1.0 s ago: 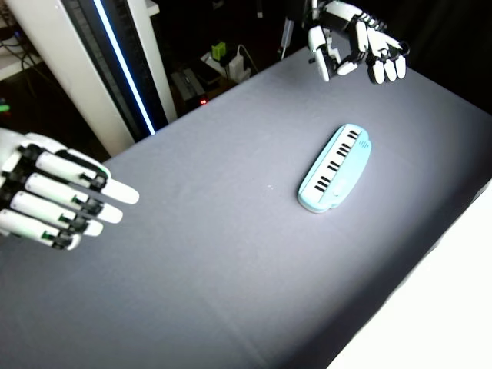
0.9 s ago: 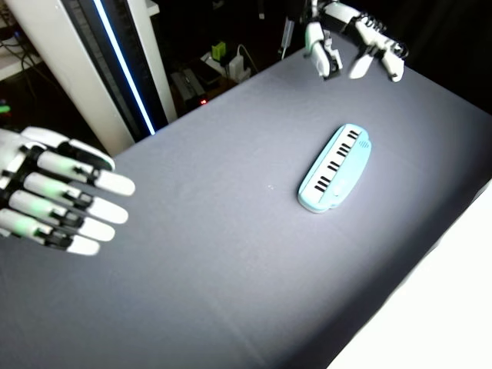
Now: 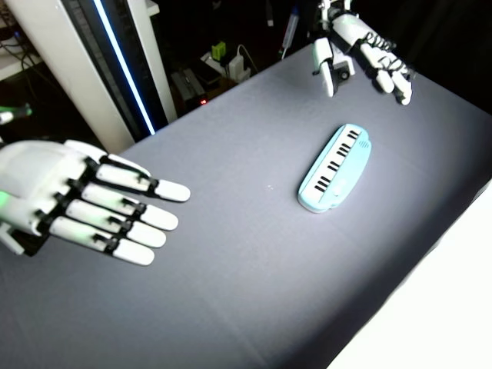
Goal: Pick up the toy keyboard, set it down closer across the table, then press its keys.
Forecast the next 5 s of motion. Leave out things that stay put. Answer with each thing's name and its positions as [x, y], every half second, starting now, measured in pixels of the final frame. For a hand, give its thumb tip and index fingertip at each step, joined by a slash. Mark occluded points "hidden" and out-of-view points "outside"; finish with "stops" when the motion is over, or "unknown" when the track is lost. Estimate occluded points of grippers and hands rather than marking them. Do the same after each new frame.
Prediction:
light blue toy keyboard: [335, 168] [335, 168] [335, 168] [335, 168] [335, 168] [335, 168] [330, 166] [325, 163] [296, 174] [253, 199] [245, 216]
left robot hand: [149, 176]/[188, 194] [153, 189]/[194, 215] [154, 192]/[195, 219] [152, 191]/[193, 220] [151, 189]/[191, 219] [148, 190]/[185, 221] [147, 189]/[185, 220] [147, 188]/[184, 218] [144, 183]/[180, 210] [144, 175]/[180, 200] [146, 169]/[184, 192]
right robot hand: [331, 95]/[389, 91] [325, 125]/[385, 140] [314, 139]/[371, 168] [311, 148]/[365, 183] [310, 156]/[365, 190] [311, 158]/[357, 191] [305, 155]/[349, 188] [299, 151]/[341, 184] [273, 158]/[308, 197] [237, 177]/[261, 224] [231, 191]/[241, 244]

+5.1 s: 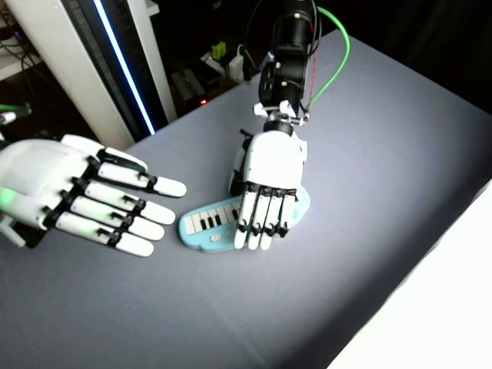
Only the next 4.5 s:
left robot hand: [146, 168]/[184, 190] [151, 170]/[191, 193] [156, 172]/[198, 196] [164, 175]/[209, 198] [182, 179]/[237, 196] [190, 181]/[244, 200] [191, 182]/[241, 207] [180, 180]/[224, 212] [176, 178]/[222, 205] [167, 163]/[214, 180]
right robot hand: [231, 194]/[238, 247] [251, 175]/[269, 218] [271, 156]/[300, 189] [292, 139]/[332, 160] [316, 124]/[363, 133] [321, 118]/[374, 121] [321, 115]/[378, 115] [322, 115]/[379, 114] [321, 110]/[379, 108] [318, 92]/[384, 88]

